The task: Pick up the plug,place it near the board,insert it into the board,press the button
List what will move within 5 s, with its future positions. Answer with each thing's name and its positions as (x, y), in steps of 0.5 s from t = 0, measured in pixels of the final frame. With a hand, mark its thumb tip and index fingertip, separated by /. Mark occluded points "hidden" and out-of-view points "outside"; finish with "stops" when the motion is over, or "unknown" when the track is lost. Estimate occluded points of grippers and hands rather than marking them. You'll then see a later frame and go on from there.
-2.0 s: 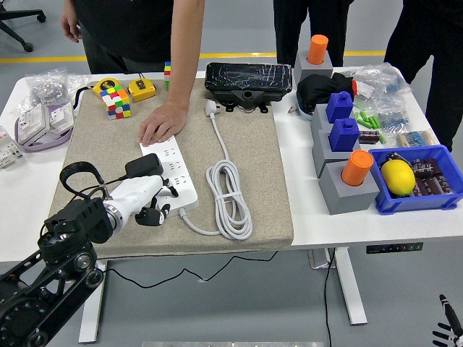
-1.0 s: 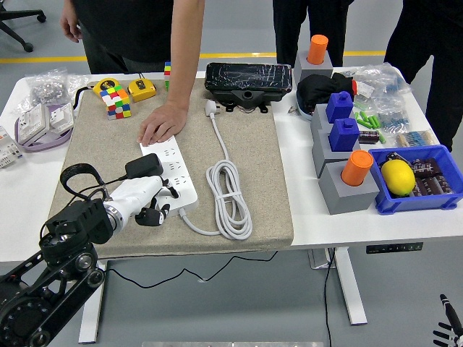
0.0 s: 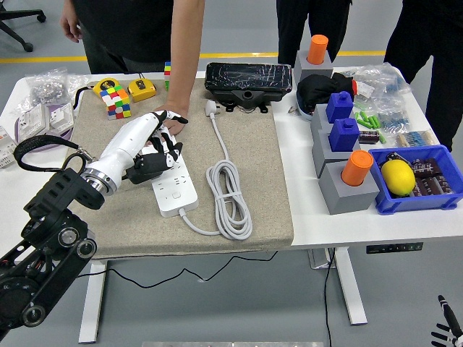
left robot hand: (180, 144)/(187, 121) (200, 159)/(179, 107) (180, 174)/(163, 124) (170, 179)/(159, 137) (164, 180)/(156, 143) (160, 179)/(152, 149) (158, 180)/(149, 154) stops

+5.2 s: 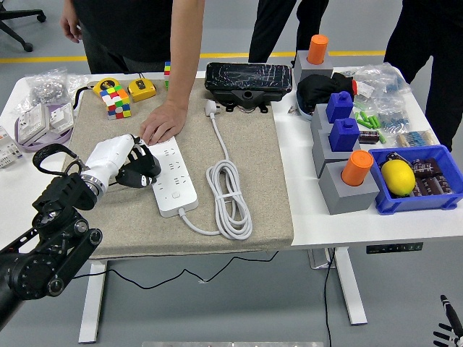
black power adapter plug: (142, 166) (140, 163) (130, 148) (106, 155) (101, 171) (103, 177) stops
left robot hand: (155, 179)/(150, 155) (153, 176)/(148, 150) (143, 160)/(137, 134) (119, 168)/(112, 140) (114, 181)/(109, 155) (121, 183)/(112, 160) (111, 141)/(101, 127) (65, 93)/(63, 91) (16, 94)/(26, 96) (17, 100)/(26, 101) (28, 109)/(23, 107)
right robot hand: (443, 296)/(439, 325) (443, 296)/(440, 325) (443, 293)/(440, 322) (443, 293)/(440, 322) (443, 295)/(440, 324) (443, 295)/(440, 324) (443, 295)/(439, 324) (441, 295)/(438, 324) (437, 300)/(434, 329) (426, 313)/(426, 341) (419, 319)/(421, 346)
human hand on the left: (80, 38)/(77, 42) (81, 38)/(78, 42) (79, 37)/(77, 42) (43, 30)/(43, 35) (35, 46)/(28, 59) outside outside outside outside outside outside

